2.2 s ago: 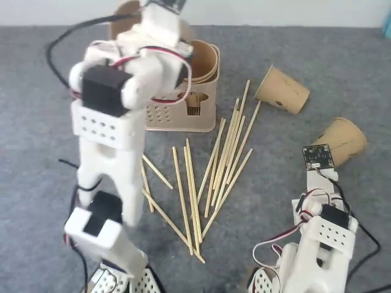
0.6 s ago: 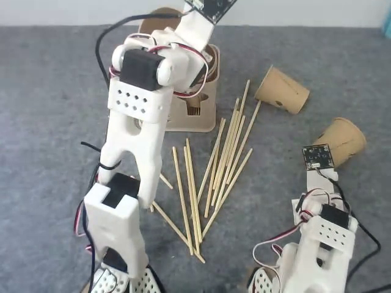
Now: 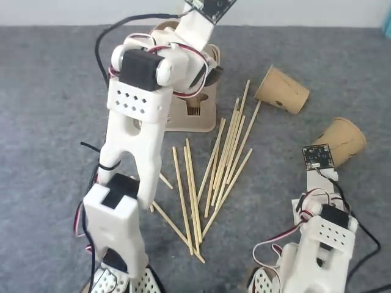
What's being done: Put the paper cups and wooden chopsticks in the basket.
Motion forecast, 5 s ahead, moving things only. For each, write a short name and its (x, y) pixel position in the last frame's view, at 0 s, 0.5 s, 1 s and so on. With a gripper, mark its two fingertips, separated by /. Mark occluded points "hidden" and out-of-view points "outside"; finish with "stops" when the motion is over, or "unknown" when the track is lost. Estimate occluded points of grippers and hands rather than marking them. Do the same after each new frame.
brown paper cup: (185, 52) (186, 53) (186, 53) (190, 61) (192, 66) stops
brown paper cup: (338, 144) (338, 144) (338, 144) (338, 144) (338, 144) (338, 144) (336, 145) (334, 146) (334, 146) (327, 149) (311, 158)
left gripper: (171, 56)/(219, 72) (147, 67)/(197, 84) (130, 89)/(157, 107) (140, 72)/(163, 77) (136, 69)/(158, 66) (112, 102)/(134, 98) (101, 148)/(116, 147) (106, 166)/(119, 165) (106, 165)/(119, 162) stops
right gripper: (312, 184)/(319, 186) (312, 184)/(319, 186) (312, 184)/(319, 186) (312, 184)/(319, 186) (312, 184)/(319, 186) (312, 184)/(319, 186) (326, 178)/(333, 180) (364, 156)/(371, 158) (381, 139)/(389, 143) (363, 137)/(370, 141) (334, 141)/(342, 144)

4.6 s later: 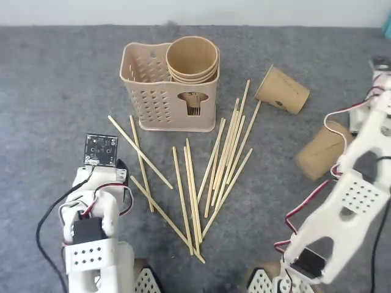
brown paper cup: (325, 150) (308, 160) (280, 172) (284, 170) (284, 170) (287, 172) (283, 140) (265, 86) (218, 53) (195, 52) (192, 59)
right gripper: (356, 137)/(364, 140) (329, 142)/(337, 145) (296, 161)/(305, 160) (302, 160)/(316, 154) (296, 169)/(315, 162) (305, 167)/(312, 164) (305, 134)/(312, 132) (289, 80)/(297, 78) (241, 42)/(249, 40) (215, 38)/(223, 36) (218, 46)/(235, 40)

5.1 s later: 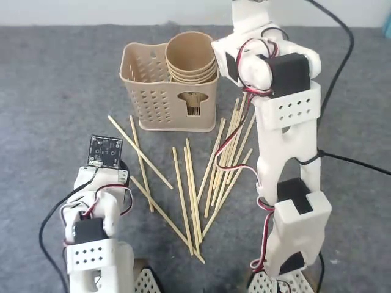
brown paper cup: hidden (282, 90) (282, 90) (282, 90) (282, 90) (282, 90) (282, 90) (282, 90) (285, 90) (301, 92) (312, 100)
right gripper: (219, 48)/(239, 40) (260, 57)/(279, 53) (266, 72)/(287, 71) (272, 79)/(291, 78) (281, 86)/(298, 85) (290, 93)/(305, 92) (297, 98)/(310, 97) (295, 92)/(308, 91) (298, 88)/(310, 89) (328, 103)/(337, 105) (351, 107)/(362, 110)

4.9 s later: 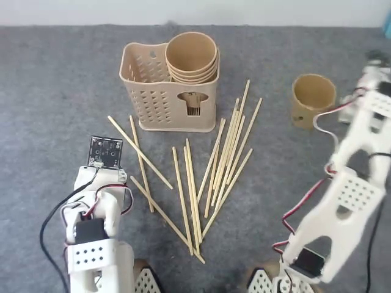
brown paper cup: (312, 100) (314, 101) (314, 101) (314, 101) (315, 89) (279, 57) (219, 55) (192, 50) (192, 53) (189, 48) (188, 50)
left gripper: (109, 167)/(117, 167) (109, 167)/(117, 167) (109, 166)/(123, 159) (109, 166)/(128, 159) (109, 166)/(128, 159) (109, 166)/(120, 164) stops
right gripper: (350, 112)/(360, 114) (354, 90)/(369, 93) (335, 83)/(354, 87) (324, 100)/(340, 102) (332, 89)/(340, 91) (299, 56)/(307, 56) (239, 44)/(249, 41) (213, 40)/(221, 36) (214, 48)/(225, 44) (218, 57)/(242, 48) (203, 61)/(225, 52)

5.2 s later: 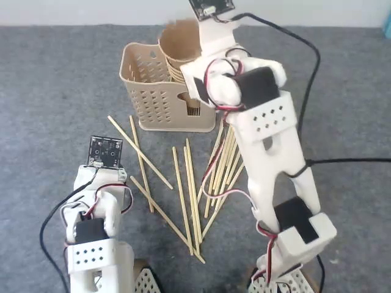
brown paper cup: (188, 50) (191, 57) (191, 57) (191, 57) (191, 57) (191, 57) (191, 57) (191, 57) (191, 57) (196, 56) (197, 56)
wooden chopstick: (141, 152) (141, 152) (141, 152) (141, 152) (141, 152) (141, 152) (141, 152) (144, 154) (147, 155) (152, 153) (152, 153)
left gripper: (109, 166)/(119, 165) (109, 166)/(119, 165) (102, 162)/(112, 161) (95, 159)/(105, 157) (94, 148)/(109, 145) (97, 133)/(113, 126) (99, 134)/(119, 125) (106, 133)/(125, 123) (112, 132)/(132, 121) (115, 131)/(138, 119) (116, 126)/(138, 112)
right gripper: (197, 62)/(219, 54) (207, 82)/(227, 73) (246, 129)/(262, 123) (285, 176)/(297, 172) (286, 183)/(297, 179) stops

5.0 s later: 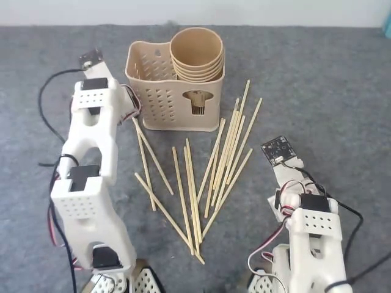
wooden chopstick: (152, 153) (150, 154) (144, 159) (128, 155) (109, 106) (95, 27) (122, 34) (146, 45) (160, 76) (164, 89) (164, 89)
left gripper: (116, 126)/(138, 112) (124, 135)/(138, 127) (126, 127)/(132, 124) (115, 115)/(122, 113) (102, 73)/(108, 72) (91, 12)/(98, 10) (120, 0)/(127, 0) (139, 3)/(151, 4) (125, 30)/(153, 37) (92, 104)/(111, 112) (106, 153)/(125, 148)
right gripper: (286, 184)/(297, 181) (286, 184)/(297, 181) (286, 184)/(297, 181) (286, 185)/(297, 181) (286, 185)/(297, 181) (286, 185)/(297, 181) (286, 185)/(297, 181) (286, 185)/(297, 181) (286, 185)/(297, 181) (286, 185)/(297, 181) (283, 174)/(294, 170)

